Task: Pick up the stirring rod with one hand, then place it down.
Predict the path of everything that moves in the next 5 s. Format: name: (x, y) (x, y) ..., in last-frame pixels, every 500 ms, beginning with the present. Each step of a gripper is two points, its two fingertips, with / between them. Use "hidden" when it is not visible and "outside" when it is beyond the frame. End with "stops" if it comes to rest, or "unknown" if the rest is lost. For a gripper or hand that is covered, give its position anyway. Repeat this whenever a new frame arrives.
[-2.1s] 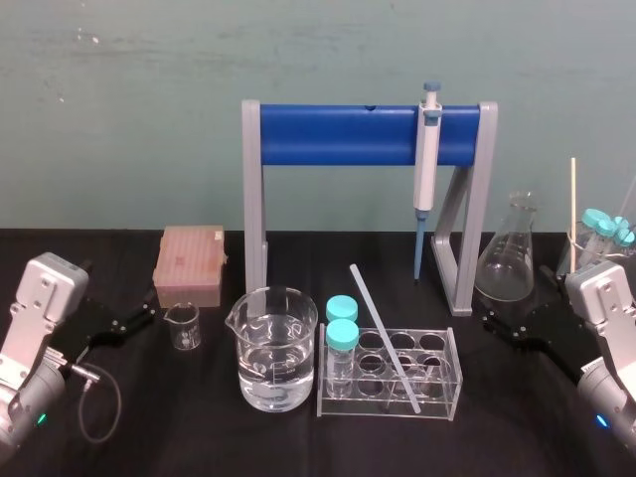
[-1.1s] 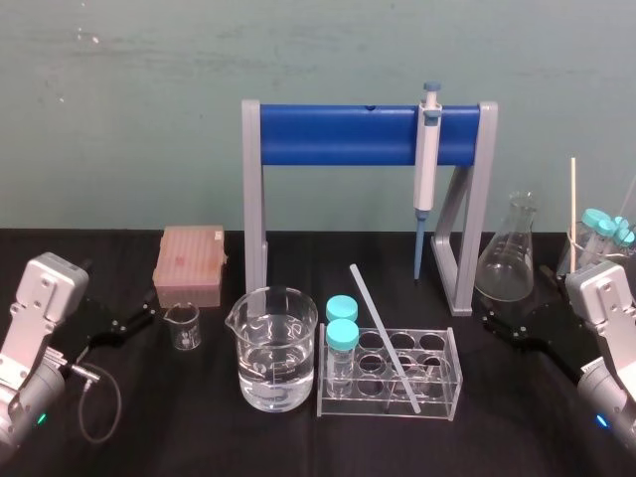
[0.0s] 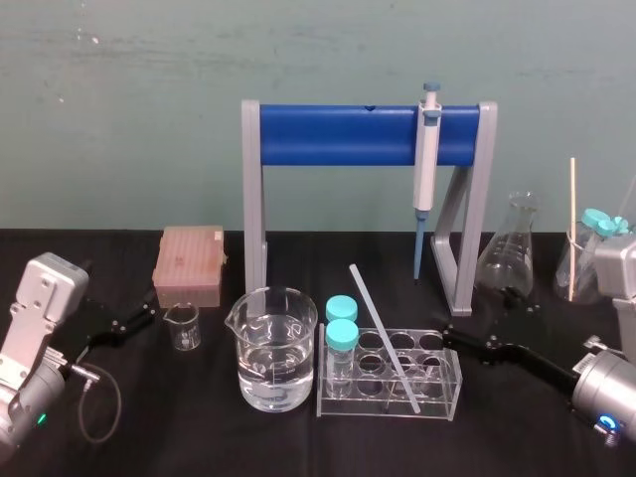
white translucent stirring rod: (386, 339) (386, 339) (386, 339) (386, 339) (386, 339) (386, 339) (386, 330) (399, 313) (423, 277) (451, 231) (467, 204)
robot's right gripper: (435, 314)/(479, 285) (372, 323)/(409, 287) (334, 309)/(369, 274) (326, 306)/(361, 271) (330, 300)/(355, 275) (340, 292)/(350, 283) (346, 286)/(350, 282) (372, 256)/(376, 252) (406, 211)/(411, 207) (453, 138)/(458, 134) (458, 141)/(463, 138)

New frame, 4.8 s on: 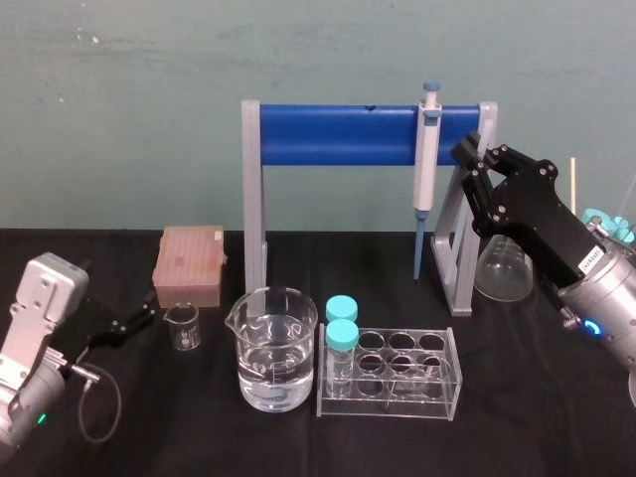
white translucent stirring rod: (468, 203) (465, 206) (463, 209) (461, 213) (461, 216) (459, 218) (441, 245) (418, 283) (408, 290) (399, 309) (395, 321)
robot's right gripper: (457, 140)/(462, 136) (457, 144)/(462, 140) (451, 148)/(456, 145) (450, 151)/(455, 147) (450, 154)/(454, 150) (448, 156)/(453, 152) (425, 175)/(430, 171) (400, 226)/(404, 222) (387, 230)/(391, 226) (374, 259)/(378, 256) (368, 263)/(372, 260)

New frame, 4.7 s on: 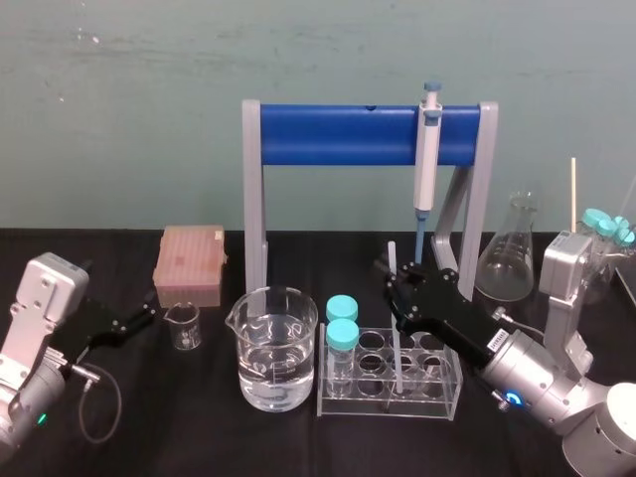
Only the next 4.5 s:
white translucent stirring rod: (396, 317) (395, 323) (395, 330) (393, 333) (391, 334) stops
robot's right gripper: (373, 263)/(377, 259) (365, 267)/(369, 263) (370, 274)/(374, 271) (372, 278)/(376, 275) (372, 279)/(376, 276) (362, 282)/(379, 269) (352, 291)/(388, 263) (411, 316)/(456, 288) (499, 292)/(556, 280) (495, 291)/(552, 278)

